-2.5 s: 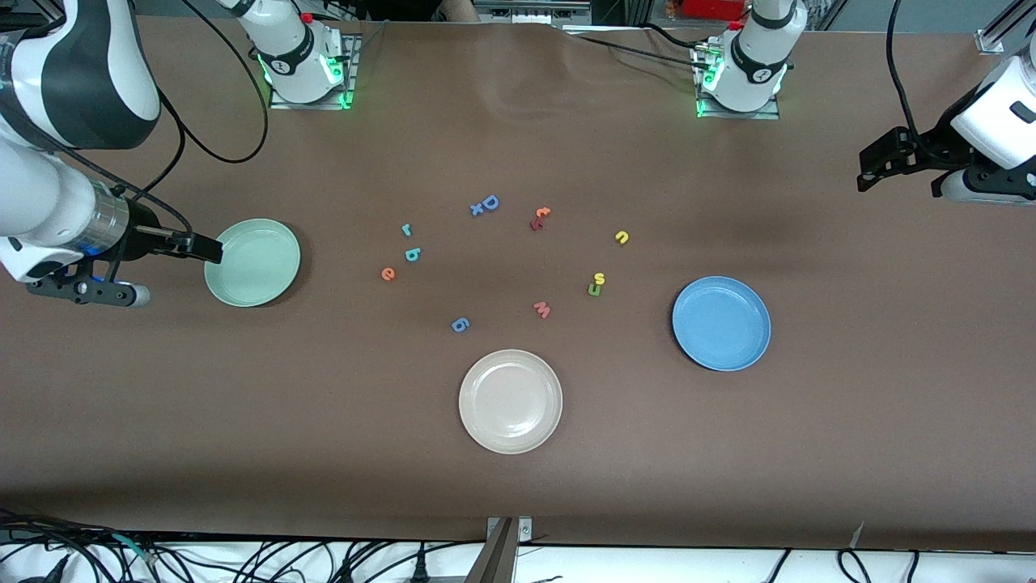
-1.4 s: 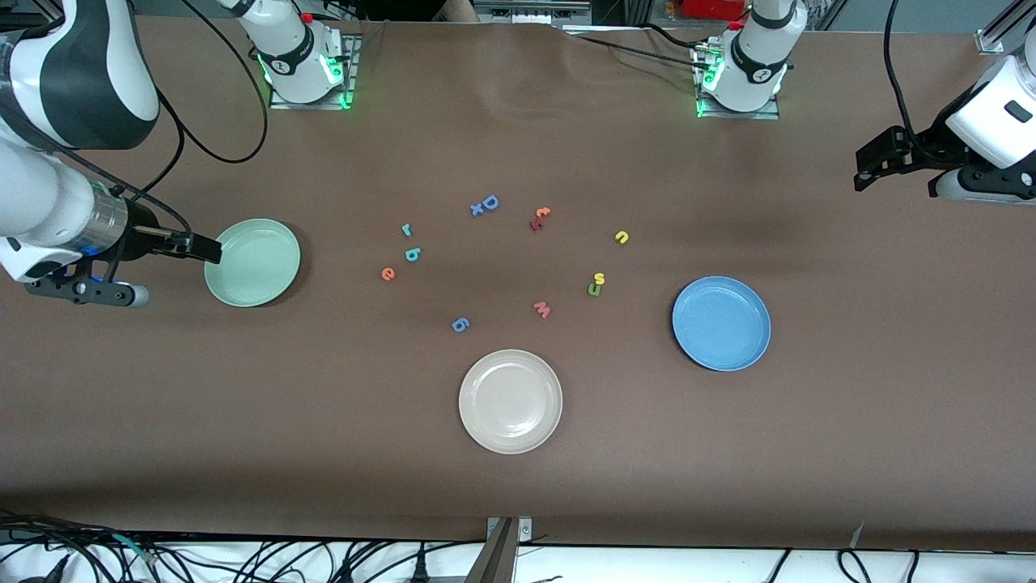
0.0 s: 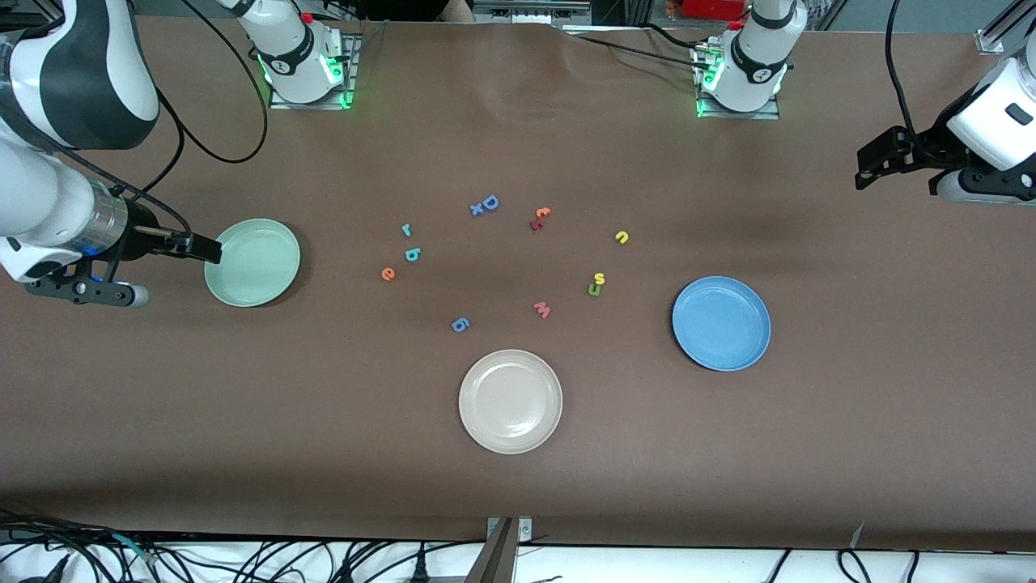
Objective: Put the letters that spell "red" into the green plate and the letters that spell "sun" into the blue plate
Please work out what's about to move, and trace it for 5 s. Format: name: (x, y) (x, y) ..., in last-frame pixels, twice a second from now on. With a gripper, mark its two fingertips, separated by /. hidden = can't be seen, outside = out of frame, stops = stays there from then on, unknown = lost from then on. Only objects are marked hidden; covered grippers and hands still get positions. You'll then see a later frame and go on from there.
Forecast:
robot's left gripper: (858, 185)/(925, 191) (837, 188)/(902, 195) (746, 216)/(803, 231) (662, 246)/(713, 263) (618, 230)/(662, 248) (612, 219)/(650, 236) (606, 221)/(643, 239) (605, 225)/(641, 243) (604, 225)/(637, 242) (612, 230)/(628, 239) (616, 235)/(626, 240)
robot's right gripper: (160, 250)/(217, 258) (160, 249)/(217, 258) (155, 250)/(213, 258) (186, 247)/(243, 256) (281, 265)/(330, 277) (338, 274)/(379, 287) (360, 273)/(399, 286) (374, 269)/(408, 280) (385, 272)/(402, 277) (387, 273)/(399, 276) (335, 268)/(348, 272)

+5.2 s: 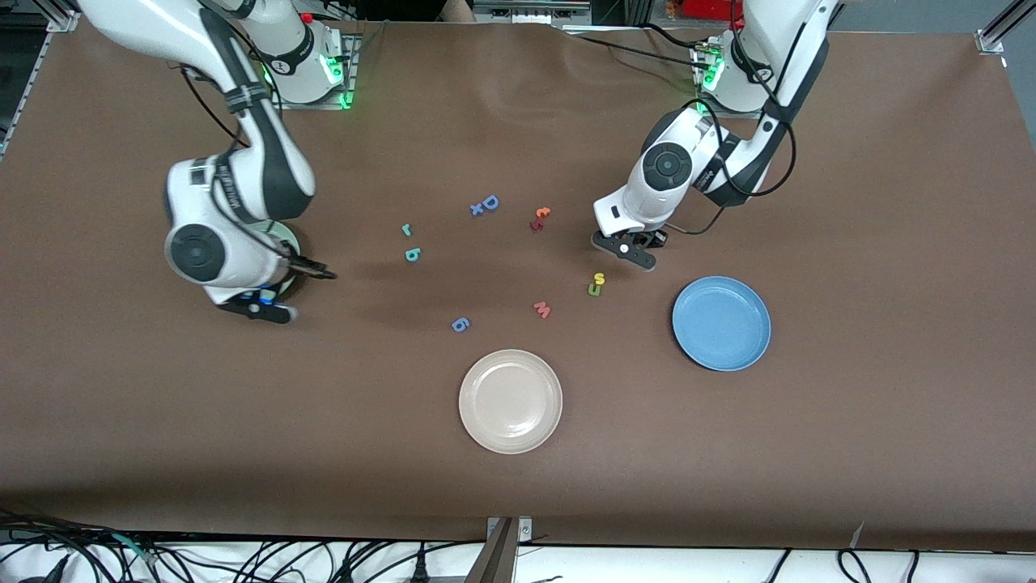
robot's left gripper: (620, 237)/(630, 242) (667, 272)/(678, 279) (705, 297)/(715, 303) (699, 298)/(723, 312) (667, 283)/(706, 307) (615, 265)/(654, 283) (584, 265)/(622, 280) (585, 267)/(617, 280) (596, 276)/(606, 280) (599, 278)/(609, 282) (630, 282)/(641, 285)
robot's right gripper: (302, 264)/(316, 268) (225, 261)/(238, 263) (228, 262)/(241, 263) (205, 266)/(248, 270) (271, 250)/(318, 256) (365, 248)/(405, 254) (395, 251)/(430, 256) (401, 253)/(428, 256) (410, 255)/(423, 256) (408, 254)/(421, 256) (345, 256)/(359, 259)

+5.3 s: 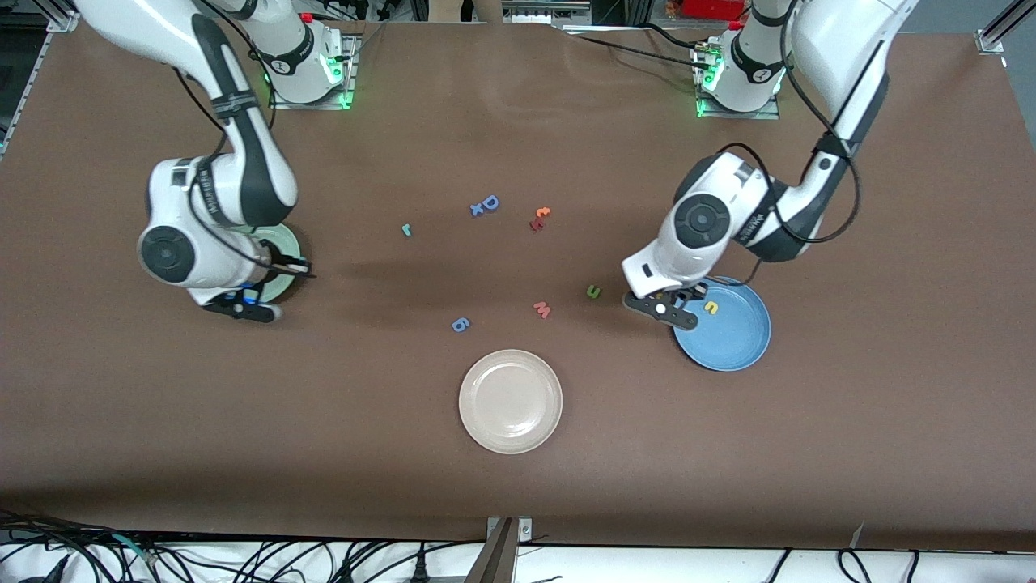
robot's left gripper: (657, 290)/(668, 295) (699, 313)/(710, 319) (686, 319)/(707, 330) (658, 306)/(698, 328) (597, 276)/(635, 296) (576, 273)/(613, 294) (575, 276)/(608, 295) (586, 288)/(599, 295) (618, 306)/(629, 311) (658, 313)/(669, 319) (719, 327)/(730, 334)
robot's right gripper: (286, 263)/(301, 266) (246, 261)/(260, 263) (233, 246)/(247, 250) (229, 237)/(252, 244) (208, 241)/(250, 254) (275, 240)/(318, 247) (354, 231)/(396, 235) (381, 225)/(419, 227) (389, 225)/(417, 226) (400, 226)/(416, 227) (405, 226)/(412, 227)

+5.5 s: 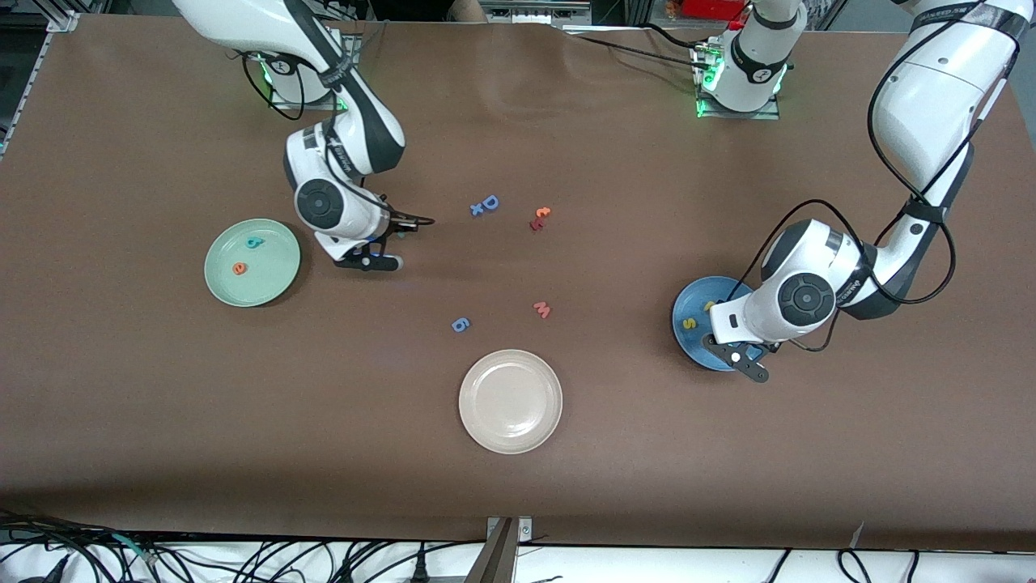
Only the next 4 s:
robot's left gripper: (726, 328)/(737, 335) (717, 322)/(750, 344) (699, 302)/(740, 329) (730, 269)/(783, 295) (756, 253)/(817, 275) (800, 240)/(863, 254) (809, 231)/(871, 239) (817, 231)/(880, 238) (824, 220)/(888, 227)
robot's right gripper: (396, 226)/(403, 227) (318, 240)/(325, 242) (275, 262)/(282, 265) (261, 265)/(276, 269) (237, 273)/(279, 285) (186, 260)/(239, 273) (183, 249)/(240, 255) stops

